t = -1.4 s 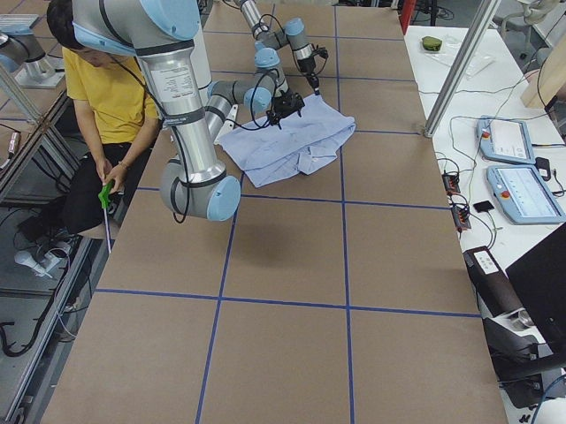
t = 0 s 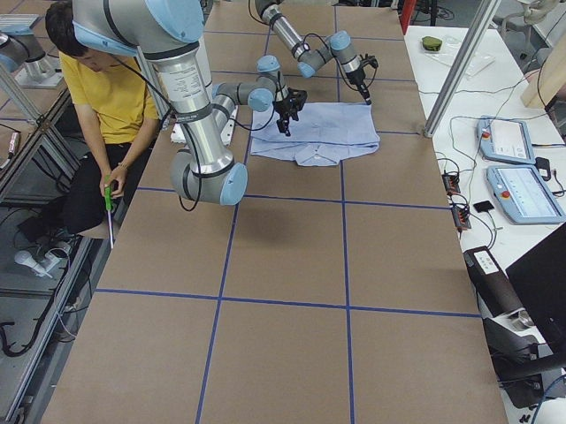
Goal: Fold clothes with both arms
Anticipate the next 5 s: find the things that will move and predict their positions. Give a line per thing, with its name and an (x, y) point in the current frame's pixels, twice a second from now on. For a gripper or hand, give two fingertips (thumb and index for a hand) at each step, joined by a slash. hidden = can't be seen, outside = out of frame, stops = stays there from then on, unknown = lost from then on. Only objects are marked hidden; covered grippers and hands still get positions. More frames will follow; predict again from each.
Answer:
green-handled reacher stick: (109, 210) (106, 213) (103, 216) (101, 218) (101, 218) (101, 218) (102, 219) stops
hand on the right: (106, 184)/(111, 195) (102, 186)/(107, 197) (98, 189)/(102, 199) (95, 190)/(100, 200) (94, 190)/(99, 200) (94, 191)/(99, 201) (94, 194)/(99, 205) (94, 198)/(100, 210) stops
robot's left gripper: (369, 104)/(370, 105) (369, 90)/(371, 95) (363, 81)/(365, 86) (362, 81)/(365, 86) (362, 81)/(365, 86) (362, 81)/(365, 86) (361, 77)/(364, 81) (357, 59)/(359, 62) stops
robot's right gripper: (293, 122)/(288, 136) (287, 123)/(288, 135) (284, 122)/(288, 133) (279, 130)/(284, 140) (276, 137)/(281, 147) (269, 148)/(272, 159) (275, 137)/(278, 147) (287, 125)/(292, 135) (291, 125)/(296, 133) (291, 127)/(295, 134) (292, 132)/(292, 132)

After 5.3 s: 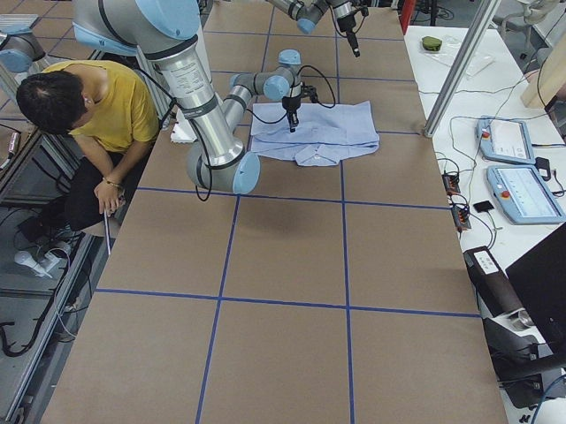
robot's left gripper: (356, 55)/(358, 58) (357, 55)/(358, 58) (357, 55)/(359, 58) (357, 55)/(359, 58) (357, 54)/(359, 57) (355, 48)/(357, 50) (353, 45)/(354, 47) stops
robot's right gripper: (293, 132)/(293, 132) (287, 140)/(287, 143) (287, 141)/(287, 153) (286, 152)/(287, 166) (289, 149)/(289, 164) (306, 127)/(307, 142) (315, 128)/(318, 140) (314, 136)/(319, 146) (314, 141)/(320, 152) (317, 153)/(324, 163) (314, 151)/(319, 163)

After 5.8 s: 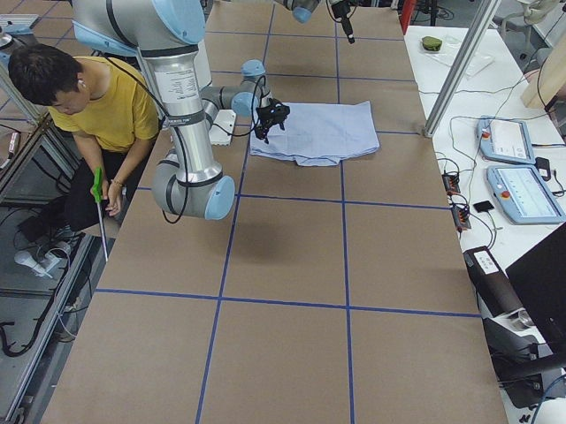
green-handled reacher stick: (99, 203) (102, 202) (105, 202) (105, 203) (101, 206) (98, 209) (97, 212) (99, 216) (100, 219) stops
hand on the left: (105, 194)/(98, 196) (109, 183)/(102, 187) (114, 172)/(106, 178) (114, 168)/(105, 175) (109, 170)/(100, 177) (104, 171)/(96, 179) (101, 178)/(93, 185) (100, 186)/(93, 192) (100, 187)/(93, 195) stops
hand on the right: (107, 208)/(111, 215) (105, 209)/(110, 214) (102, 210)/(109, 214) (99, 209)/(106, 214) (96, 208)/(103, 214) (92, 206)/(99, 214) stops
robot's left gripper: (351, 43)/(353, 45) (350, 43)/(352, 44) (350, 42)/(351, 44) (350, 42)/(351, 43) (349, 41)/(351, 42) (343, 43)/(346, 42) (324, 53)/(329, 50) (285, 78)/(292, 76) (268, 95)/(275, 95) (260, 104)/(266, 104) (253, 107)/(259, 107)
robot's right gripper: (283, 131)/(269, 144) (270, 139)/(254, 149) (265, 145)/(251, 154) (262, 148)/(253, 154) (258, 149)/(257, 150) (258, 146)/(257, 146) stops

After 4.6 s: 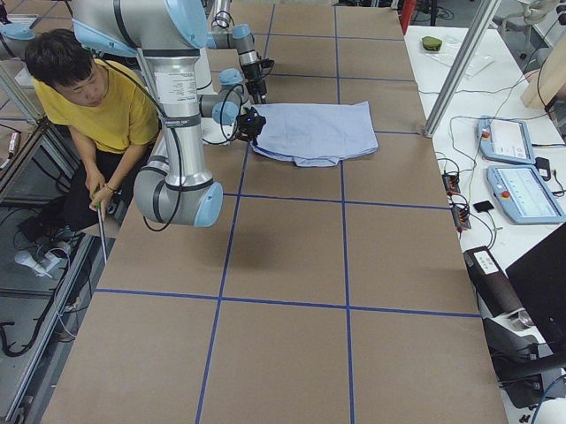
light blue shirt: (314, 132) (314, 132) (314, 132) (314, 132) (315, 132) (317, 132) (319, 131) (324, 131) (328, 132) (330, 132) (333, 132)
hand on the right: (91, 208)/(100, 216) (90, 205)/(99, 215) (90, 203)/(99, 214) (89, 201)/(98, 212) (90, 200)/(98, 212) (91, 199)/(98, 212) stops
robot's left gripper: (259, 105)/(265, 105) (252, 108)/(257, 108) (249, 110)/(252, 110) (251, 103)/(251, 103) (250, 82)/(250, 82) (278, 74)/(278, 74) (308, 74)/(308, 74) (329, 80)/(329, 80) (346, 88)/(346, 88) (353, 93)/(356, 93) (355, 84)/(365, 85)
robot's right gripper: (256, 145)/(256, 145) (256, 145)/(256, 145) (256, 145)/(256, 145) (256, 141)/(255, 141) (251, 125)/(251, 125) (282, 114)/(282, 114) (321, 115)/(320, 115) (344, 121)/(344, 121) (359, 131)/(359, 131) (372, 134)/(365, 140) (389, 132)/(374, 145)

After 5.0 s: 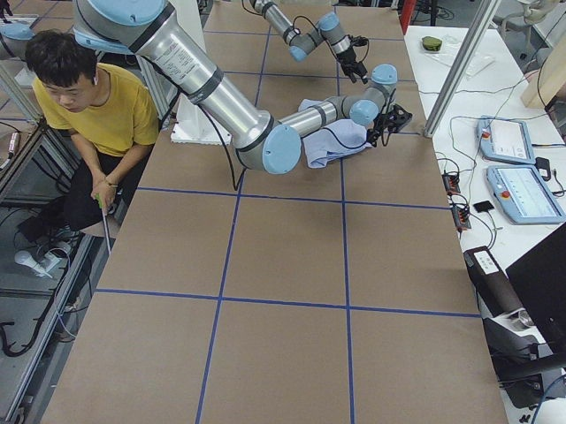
robot's left gripper: (355, 84)/(365, 85) (350, 71)/(353, 75) (341, 45)/(338, 52) (336, 19)/(329, 26) (332, 7)/(324, 14) outside/(325, 5) outside/(318, 2) outside/(319, 1) stops
robot's right gripper: (389, 132)/(374, 145) (390, 157)/(381, 174) (389, 199)/(388, 222) (383, 242)/(387, 270) (373, 258)/(377, 290) (361, 270)/(364, 302) (351, 277)/(354, 308) stops

